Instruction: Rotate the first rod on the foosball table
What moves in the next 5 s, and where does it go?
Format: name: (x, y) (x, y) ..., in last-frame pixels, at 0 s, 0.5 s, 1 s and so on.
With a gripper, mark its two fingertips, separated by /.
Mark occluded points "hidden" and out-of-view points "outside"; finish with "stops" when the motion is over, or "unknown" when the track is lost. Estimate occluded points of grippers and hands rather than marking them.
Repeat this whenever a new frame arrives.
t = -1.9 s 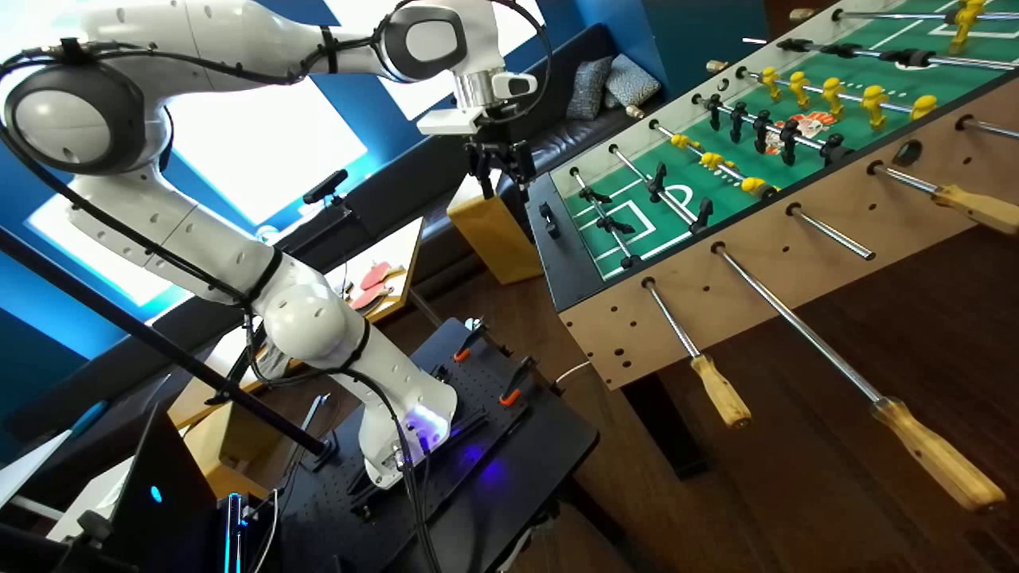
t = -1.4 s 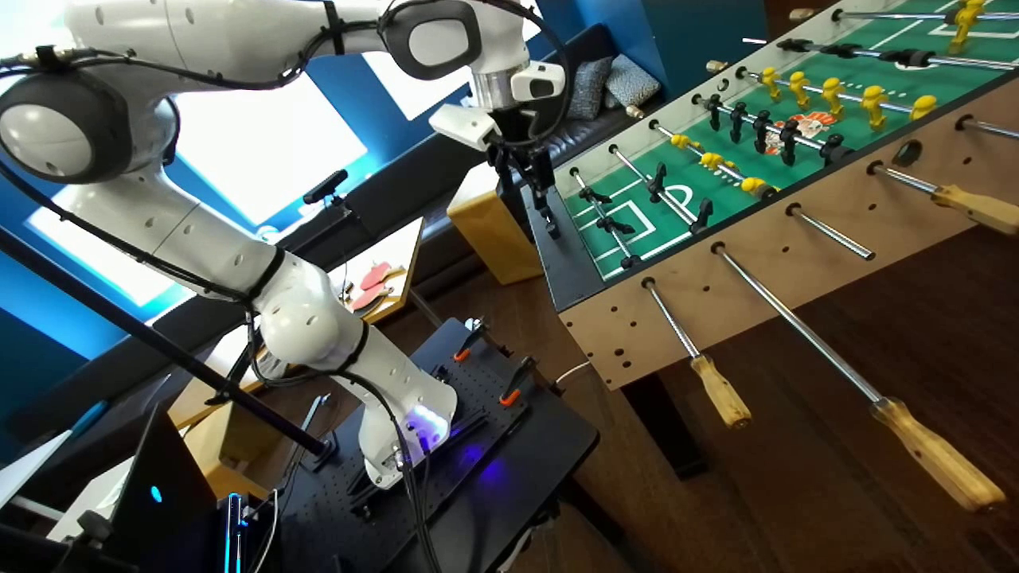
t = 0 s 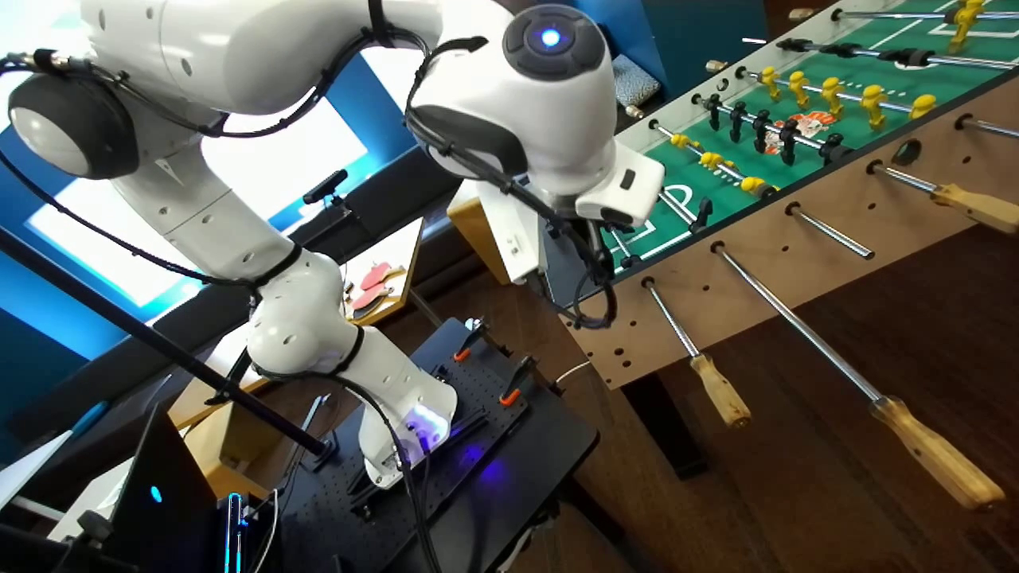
gripper: (598, 273)/(573, 226) (631, 328)/(611, 265) (677, 366)/(660, 302) (681, 369)/(664, 304) (691, 407)/(670, 342) (715, 440)/(694, 379) (715, 443)/(695, 383) (710, 449)/(690, 394) (726, 451)/(706, 400) (732, 437)/(712, 391) (731, 433)/(712, 388)

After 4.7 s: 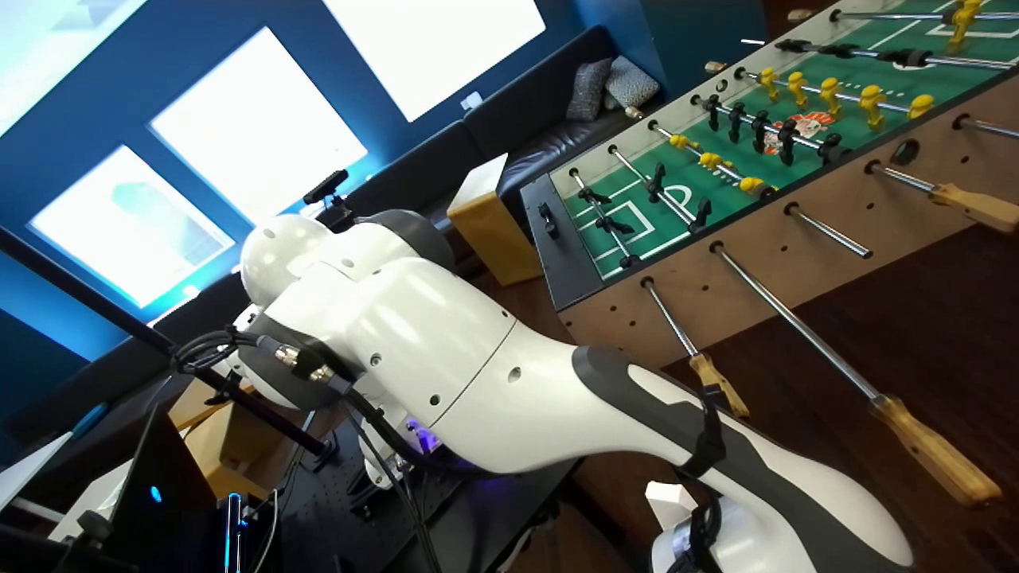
gripper: (731, 438)/(712, 391) (732, 428)/(714, 383) (739, 421)/(721, 378) (737, 422)/(719, 379) (729, 412)/(711, 372) (737, 412)/(719, 371) (735, 413)/(717, 371) (727, 403)/(717, 379) (723, 402)/(719, 384) (718, 402)/(725, 383) (701, 392)/(715, 374)

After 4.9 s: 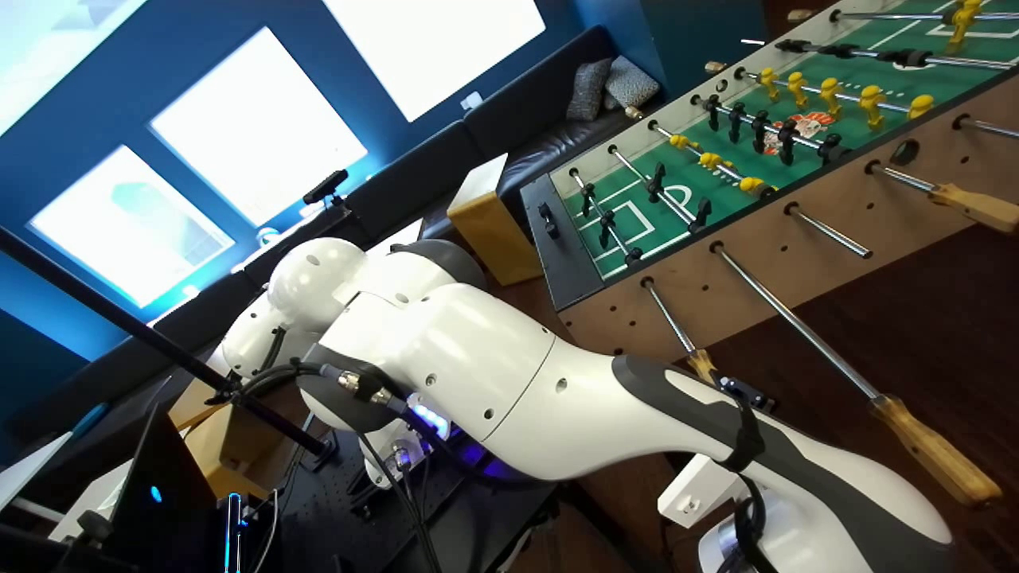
gripper: (701, 394)/(715, 375) (701, 391)/(716, 373) (699, 395)/(719, 370) (695, 408)/(728, 367) (699, 397)/(720, 372) (703, 392)/(718, 375) (693, 377)/(715, 363) (698, 392)/(745, 371) (698, 402)/(750, 379) (706, 395)/(730, 383) (706, 394)/(729, 382)

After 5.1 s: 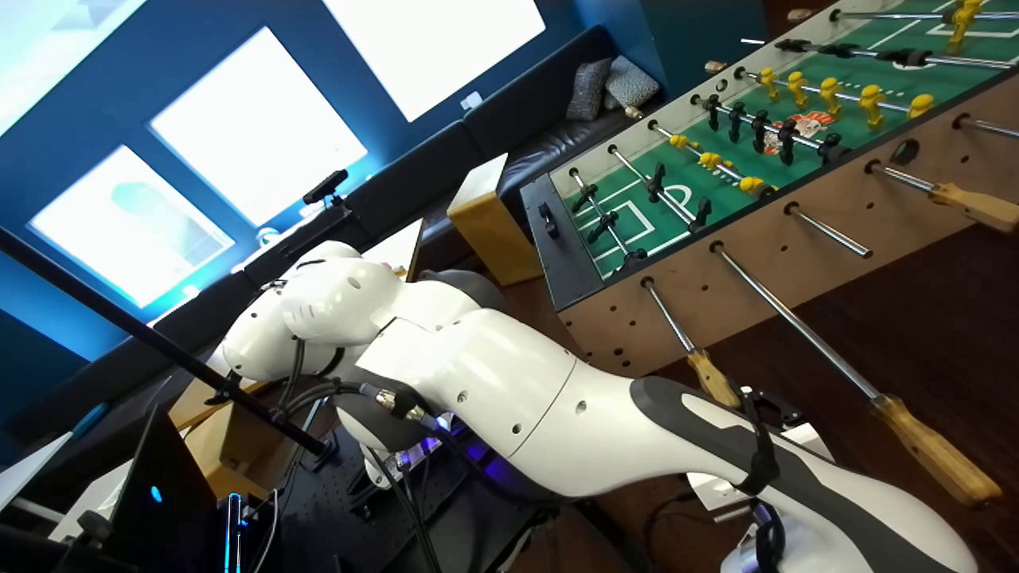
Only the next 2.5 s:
gripper: (705, 394)/(730, 382) (705, 387)/(731, 381) (706, 382)/(731, 380) (703, 370)/(728, 370) (694, 375)/(737, 373) (675, 391)/(738, 378)

